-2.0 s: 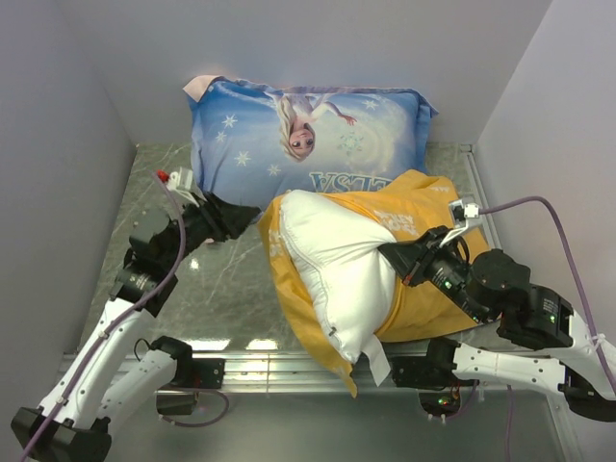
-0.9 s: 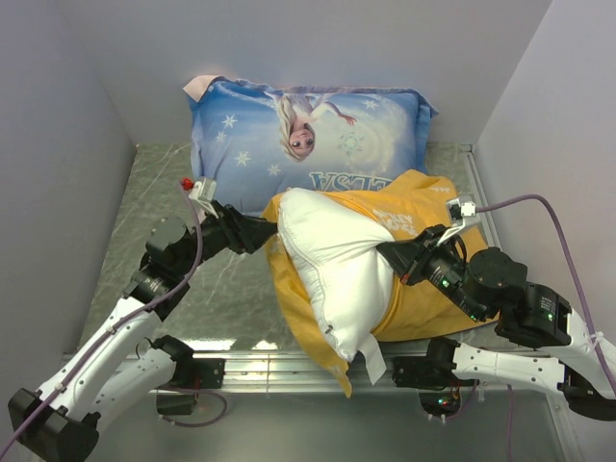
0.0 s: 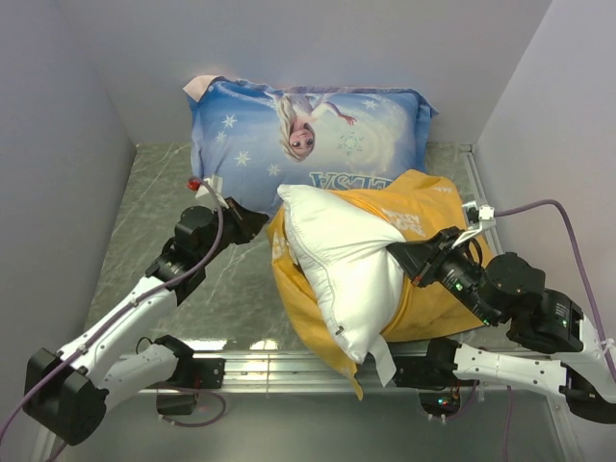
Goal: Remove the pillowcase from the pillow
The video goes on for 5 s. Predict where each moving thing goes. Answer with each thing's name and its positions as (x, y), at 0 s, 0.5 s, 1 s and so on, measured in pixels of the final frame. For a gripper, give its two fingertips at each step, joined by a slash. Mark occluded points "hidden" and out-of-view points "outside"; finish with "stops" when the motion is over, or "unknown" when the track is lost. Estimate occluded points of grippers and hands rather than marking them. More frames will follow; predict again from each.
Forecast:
white pillow: (373, 267) (361, 259) (349, 255) (343, 255) (339, 253) (326, 243) (304, 236) (286, 233) (288, 226) (284, 215) (273, 203)
yellow and blue pillowcase: (390, 268) (383, 268) (377, 266) (377, 266) (379, 265) (368, 261) (343, 255) (328, 252) (328, 249) (330, 248) (345, 247)
robot's left gripper: (266, 216)/(266, 216) (256, 235)/(272, 231) (240, 223)/(258, 221) (247, 237)/(266, 232) (273, 228)/(274, 227) (256, 201)/(256, 201) (225, 190)/(226, 189) (198, 183)/(199, 182) (214, 176)/(215, 176) (212, 160)/(213, 160) (176, 138)/(177, 138)
robot's right gripper: (386, 242)/(386, 242) (368, 230)/(368, 230) (339, 229)/(339, 229) (316, 231)/(316, 231) (302, 237)/(302, 237) (302, 228)/(326, 220) (367, 229)/(392, 235) (375, 243)/(396, 255) (383, 230)/(390, 234) (403, 232)/(403, 232) (430, 231)/(430, 231)

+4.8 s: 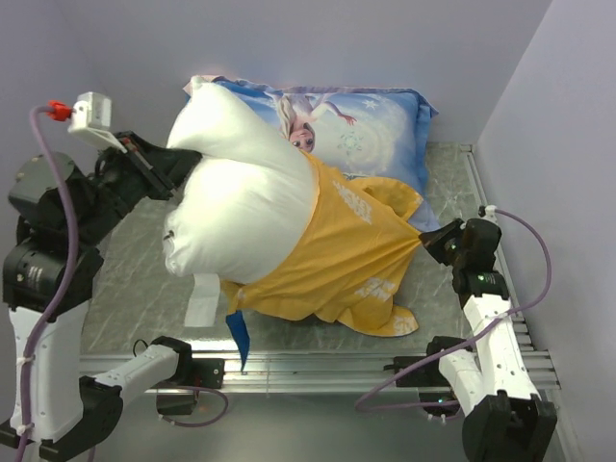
white pillow: (275, 208) (270, 197) (276, 205) (290, 234) (302, 249) (307, 260) (309, 264) (308, 261) (308, 254) (322, 246) (327, 240)
yellow and blue pillowcase: (335, 250) (359, 242) (371, 242) (364, 255) (363, 260) (360, 260) (363, 262) (360, 262) (353, 260) (373, 265) (378, 263)
robot's left gripper: (193, 151)/(194, 150) (175, 136)/(176, 136) (179, 155)/(180, 154) (198, 212)/(199, 212) (189, 231)/(218, 220) (187, 228)/(219, 216) (197, 227)/(228, 218) (210, 238)/(238, 231) (219, 237)/(243, 233) (201, 213)/(225, 214) (214, 245)/(243, 236)
robot's right gripper: (422, 236)/(422, 236) (452, 225)/(452, 225) (466, 219)/(466, 219) (444, 214)/(444, 214) (388, 232)/(409, 238) (346, 282)/(370, 278) (326, 316)/(352, 311) (337, 332)/(365, 330) (335, 304)/(335, 304) (368, 206)/(368, 206) (343, 189)/(343, 189)

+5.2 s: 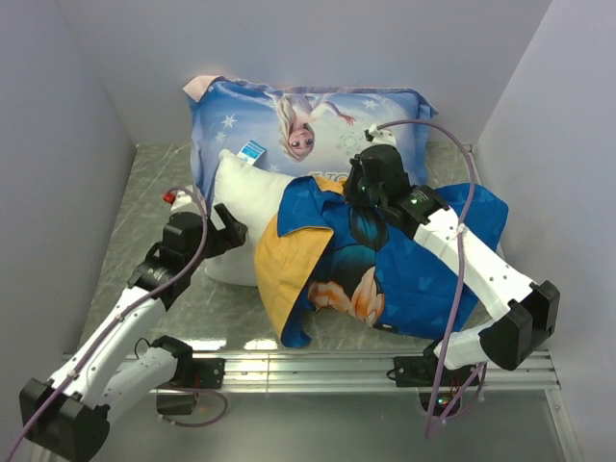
white pillow: (325, 239) (324, 236) (313, 237) (294, 240) (276, 222) (256, 210) (257, 201) (281, 239) (283, 239) (280, 239) (280, 244)
yellow and blue pillowcase: (375, 260) (373, 258) (363, 255) (341, 252) (338, 240) (364, 233) (371, 227) (362, 247) (362, 250) (362, 250) (354, 252)
robot's left gripper: (214, 237)/(244, 227) (245, 220)/(246, 220) (222, 211)/(222, 211) (217, 211)/(217, 211) (203, 188)/(203, 188) (179, 171)/(180, 171) (174, 163)/(174, 163) (191, 238)/(202, 232) (195, 228)/(226, 217) (187, 222)/(224, 211) (218, 211)/(253, 202)
robot's right gripper: (344, 187)/(344, 187) (339, 190)/(339, 190) (360, 191)/(383, 194) (355, 238)/(375, 240) (402, 223)/(402, 223) (447, 212)/(447, 212) (455, 209)/(455, 209) (410, 227)/(410, 227) (393, 235)/(393, 235) stops

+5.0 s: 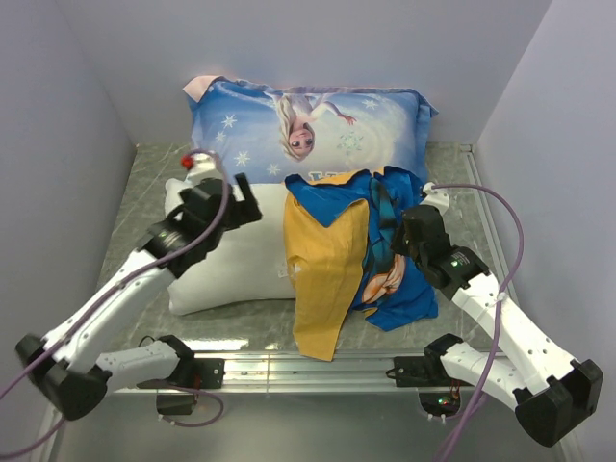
white pillow: (280, 244) (280, 243) (278, 244) (272, 247) (254, 242) (232, 232) (178, 230) (168, 229) (172, 230) (181, 234) (206, 234)
yellow and blue pillowcase: (354, 252) (354, 252) (353, 254) (349, 261) (345, 261) (347, 255) (311, 279) (301, 285) (305, 283) (313, 276) (357, 237)
robot's left gripper: (218, 211)/(254, 202) (262, 220)/(268, 219) (261, 218)/(261, 218) (260, 222)/(260, 222) (230, 213)/(230, 213) (197, 208)/(197, 208) (191, 195)/(192, 195) (190, 191)/(191, 191) (192, 190)/(192, 190) (192, 188)/(193, 188) (182, 173)/(182, 173)
robot's right gripper: (395, 234)/(395, 234) (396, 233)/(396, 233) (387, 201)/(412, 207) (357, 189)/(377, 191) (413, 183)/(413, 183) (445, 175)/(445, 175) (377, 189)/(407, 195) (321, 300)/(350, 294) (287, 309)/(315, 306) (322, 295)/(322, 295) (400, 242)/(400, 242)

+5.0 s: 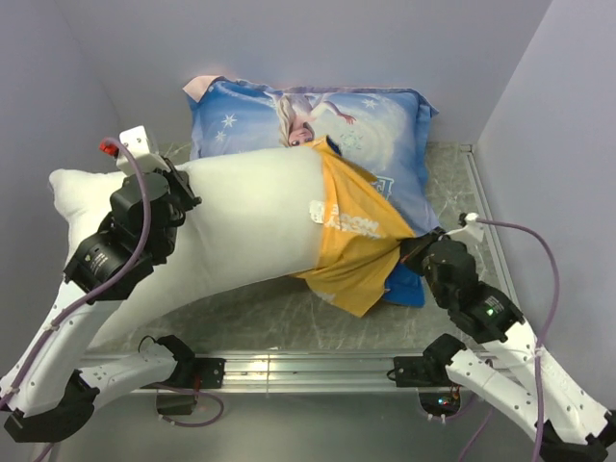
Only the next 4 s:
white pillow: (208, 234) (227, 218) (195, 220) (163, 223) (178, 237) (244, 262) stops
yellow and blue pillowcase: (360, 235) (393, 204) (421, 216) (449, 228) (456, 237) (430, 245) (416, 257) stops
robot's left gripper: (181, 172)/(181, 172) (172, 167)/(172, 167) (169, 173)/(170, 173) (178, 192)/(179, 192) (207, 196)/(207, 196) (207, 219)/(226, 208) (221, 211)/(246, 203) (227, 208)/(258, 206) (220, 211)/(251, 210)
robot's right gripper: (404, 240)/(404, 240) (446, 207)/(446, 207) (479, 190)/(479, 190) (509, 175)/(509, 175) (499, 175)/(499, 175) (456, 208)/(456, 208) (415, 241)/(432, 250) (415, 212)/(446, 226) (412, 222)/(443, 232)

